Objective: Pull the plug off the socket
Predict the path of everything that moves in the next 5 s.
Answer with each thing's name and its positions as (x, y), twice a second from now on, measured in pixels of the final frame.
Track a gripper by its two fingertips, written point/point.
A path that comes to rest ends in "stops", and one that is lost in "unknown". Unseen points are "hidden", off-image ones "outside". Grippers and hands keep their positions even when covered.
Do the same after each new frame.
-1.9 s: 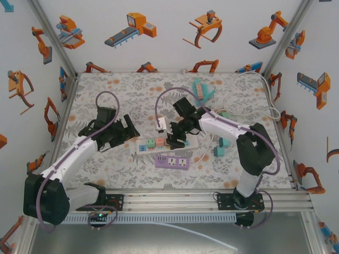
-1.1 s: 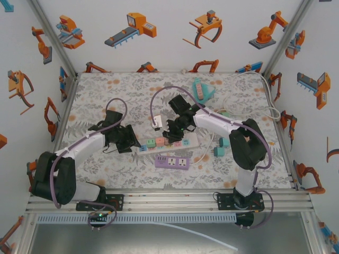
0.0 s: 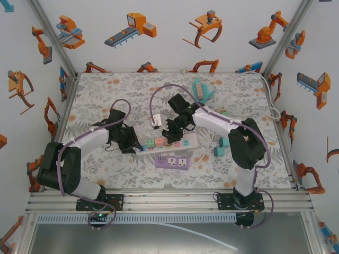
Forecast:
dusty pink plug: (168, 141) (170, 135) (179, 123) (210, 113) (223, 122) (223, 130) (222, 133) (222, 134) (223, 134) hidden hidden
robot's left gripper: (132, 144)/(139, 141) (133, 145)/(139, 141) (130, 135)/(137, 132) (156, 108)/(166, 112) (172, 112)/(179, 125) (169, 112)/(178, 125) (168, 112)/(178, 124) (165, 109)/(177, 121) (139, 105)/(155, 109) (115, 122)/(131, 116) (117, 134)/(132, 127)
robot's right gripper: (162, 141)/(161, 136) (161, 139)/(161, 134) (171, 120)/(173, 115) (214, 99)/(218, 100) (229, 115)/(233, 118) (224, 123)/(227, 126) (224, 124)/(228, 128) (228, 122)/(234, 126) (207, 99)/(214, 99) (162, 125)/(166, 113) (153, 143)/(152, 133)

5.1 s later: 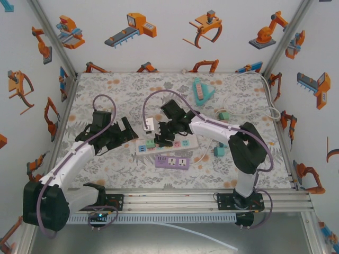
salmon plug: (159, 142) (159, 142) (159, 142) (158, 142) (158, 142) (158, 138) (160, 127) (176, 136) (196, 149) (212, 161) (213, 161)
robot's left gripper: (118, 136)/(133, 128) (122, 140)/(135, 132) (127, 143)/(137, 139) (132, 143)/(139, 140) (133, 142)/(138, 140) (133, 142)/(139, 140) (131, 142)/(138, 139) (133, 120)/(141, 119) (161, 120)/(168, 132) (165, 125)/(173, 143) (164, 125)/(173, 142)
robot's right gripper: (153, 144)/(152, 134) (153, 144)/(152, 139) (152, 144)/(152, 138) (152, 144)/(152, 138) (152, 143)/(152, 138) (151, 139)/(151, 134) (151, 128)/(152, 122) (187, 111)/(192, 110) (217, 142)/(221, 145) (219, 154)/(222, 158) (218, 153)/(223, 160)

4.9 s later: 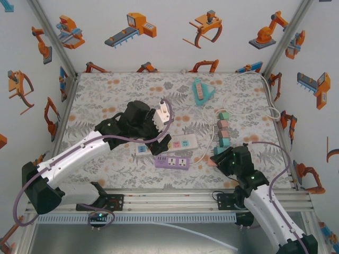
green plug: hidden hidden hidden (150, 144) (150, 144) (150, 144) (150, 144) (150, 144) (149, 142) (152, 135) (174, 122)
robot's left gripper: (164, 125)/(173, 142) (163, 123)/(173, 140) (155, 117)/(168, 131) (126, 113)/(145, 117) (112, 134)/(129, 127) (117, 141)/(132, 132) (125, 143)/(133, 138) (130, 144)/(137, 141) (132, 144)/(138, 141) (132, 145)/(138, 142) (130, 131)/(137, 129)
robot's right gripper: (218, 153)/(223, 159) (219, 151)/(225, 160) (218, 137)/(227, 145) (180, 118)/(190, 112) (146, 142)/(147, 129) (143, 147)/(143, 140) (143, 146)/(143, 140) (143, 146)/(143, 140) (142, 144)/(141, 139) (140, 141)/(141, 136) (166, 106)/(171, 104)

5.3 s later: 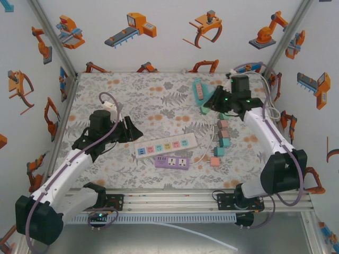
green plug: (205, 109) (242, 119) (235, 119) (233, 120) (234, 120) (234, 120) hidden hidden hidden hidden hidden
teal triangular socket: (202, 92) (202, 92) (202, 92) (202, 92) (202, 92) (201, 93) (198, 94) (188, 104) (176, 115) (164, 127) (162, 130)
robot's left gripper: (132, 125)/(139, 125) (145, 122)/(157, 130) (144, 123)/(156, 132) (143, 123)/(156, 131) (145, 120)/(158, 128) (146, 119)/(159, 127) (141, 117)/(155, 125) (142, 118)/(156, 125) (138, 121)/(152, 129) (137, 119)/(152, 126) (133, 115)/(149, 119)
robot's right gripper: (208, 97)/(213, 99) (252, 111)/(253, 116) (243, 113)/(245, 118) (242, 110)/(246, 119) (233, 84)/(241, 91) (197, 74)/(208, 74) (191, 84)/(196, 83) (174, 100)/(177, 97) (157, 123)/(157, 118) (156, 130)/(155, 123) (159, 127)/(159, 119)

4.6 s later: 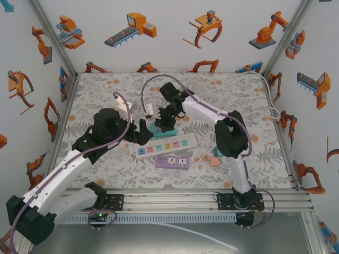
robot's left gripper: (137, 119)/(152, 125) (130, 114)/(146, 115) (134, 113)/(149, 109) (141, 112)/(152, 109) (151, 116)/(158, 114) (152, 118)/(157, 117) (152, 119)/(158, 118) (152, 120)/(158, 119) (154, 120)/(159, 120) (155, 121)/(161, 120) (156, 122)/(165, 121)
robot's right gripper: (156, 130)/(155, 123) (162, 125)/(161, 116) (165, 128)/(166, 120) (164, 128)/(163, 123) (164, 127)/(163, 122) (163, 127)/(162, 122) (162, 127)/(162, 122) (163, 128)/(163, 122) (164, 128)/(164, 123) (166, 132)/(166, 123) (165, 131)/(165, 126)

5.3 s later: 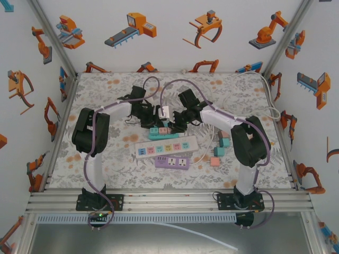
dusty pink plug: (171, 130) (172, 130) (170, 128) (173, 115) (220, 116) (238, 132) (234, 129) (231, 128) (233, 129) hidden hidden
robot's left gripper: (156, 123)/(164, 122) (156, 124)/(163, 122) (157, 125)/(164, 123) (152, 119)/(160, 118) (152, 95)/(161, 96) (171, 110)/(179, 123) (162, 110)/(173, 125) (163, 111)/(174, 125) (161, 110)/(173, 124) (152, 102)/(167, 112) (124, 106)/(142, 107)
robot's right gripper: (165, 130)/(165, 125) (165, 130)/(165, 125) (164, 129)/(163, 123) (168, 110)/(171, 106) (225, 105)/(229, 108) (245, 124)/(247, 129) (241, 120)/(243, 124) (235, 120)/(240, 127) (242, 114)/(248, 121) (203, 87)/(212, 86) (155, 122)/(158, 109)

